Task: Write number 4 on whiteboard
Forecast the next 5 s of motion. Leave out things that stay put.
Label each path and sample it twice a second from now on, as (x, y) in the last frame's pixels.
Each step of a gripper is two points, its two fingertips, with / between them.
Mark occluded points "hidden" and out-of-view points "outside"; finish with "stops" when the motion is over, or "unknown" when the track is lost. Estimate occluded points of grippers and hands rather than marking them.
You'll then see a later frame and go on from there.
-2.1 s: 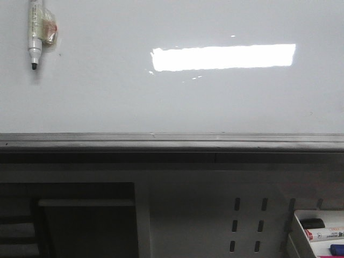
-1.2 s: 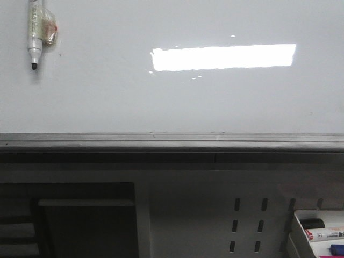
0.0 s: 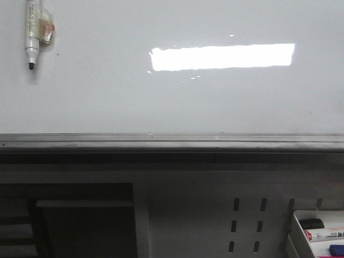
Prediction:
white marker with taped red magnet: (38, 30) (38, 30) (38, 30) (38, 30) (38, 30) (43, 31) (48, 21) (82, 13) (156, 31) (175, 38) (173, 39)
left gripper: outside outside outside (39, 13)/(12, 24) (52, 21)/(27, 30) (56, 31)/(35, 35) (62, 22)/(44, 21) (96, 16)/(80, 11) (162, 48)/(145, 38) (179, 58)/(162, 47) (178, 56)/(160, 45)
right gripper: outside outside outside outside outside outside outside (321, 10)/(325, 0) outside outside (189, 11)/(205, 26)

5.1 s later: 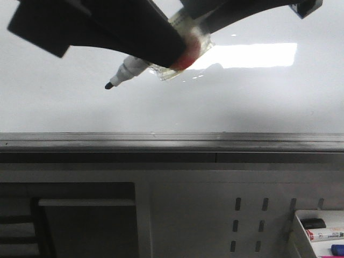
white marker with taped red magnet: (173, 39) (187, 26) (200, 14) (214, 1) (176, 11) (140, 33) (184, 34) (180, 34) (162, 38) (144, 44) (119, 42)
left gripper: (177, 56)/(160, 45) outside outside outside outside outside outside outside outside outside (81, 31)/(65, 2)
right gripper: (189, 11)/(205, 26) outside outside outside outside (139, 23)/(155, 24) (185, 23)/(201, 25) (181, 24)/(197, 26) (162, 27)/(179, 30) (152, 29)/(170, 34) (136, 24)/(157, 29)

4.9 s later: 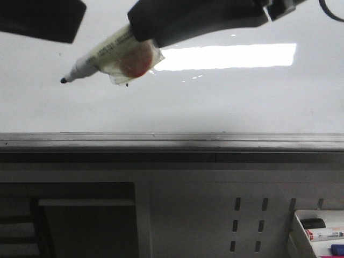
white marker with taped red magnet: (120, 49) (113, 15) (110, 25) (106, 30) (96, 14) (95, 10) hidden hidden (23, 20) (28, 25) (34, 31)
left gripper: (79, 26)/(62, 0) (91, 49)/(80, 11) (92, 48)/(81, 19) (91, 44)/(82, 21) (90, 42)/(76, 22) (90, 39)/(75, 20) outside outside (32, 32)/(16, 30) (38, 39)/(22, 36) (45, 47)/(30, 43)
right gripper: (133, 30)/(156, 37) (145, 0)/(160, 0) (134, 0)/(156, 4) (127, 1)/(148, 9) outside outside outside outside outside outside outside

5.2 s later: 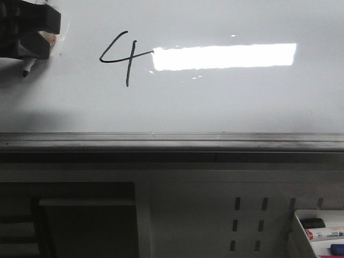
left gripper: (48, 51)/(33, 46) (51, 53)/(33, 51) (63, 48)/(21, 52) outside outside outside outside outside outside outside outside

